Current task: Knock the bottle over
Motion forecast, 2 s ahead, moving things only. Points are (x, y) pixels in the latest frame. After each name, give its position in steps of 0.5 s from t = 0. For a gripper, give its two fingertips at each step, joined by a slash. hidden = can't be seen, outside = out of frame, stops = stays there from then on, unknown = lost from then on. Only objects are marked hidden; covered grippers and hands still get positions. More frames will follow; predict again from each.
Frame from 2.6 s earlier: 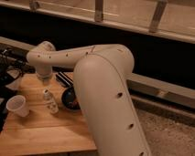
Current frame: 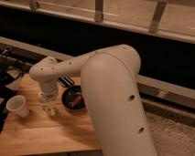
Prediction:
small white bottle: (49, 105) (48, 106) (46, 107) (43, 107) (41, 107)
robot gripper: (46, 109)/(55, 109) (44, 110)/(53, 110) (44, 110)/(51, 109) (45, 104)/(51, 102) (46, 100)/(51, 99)

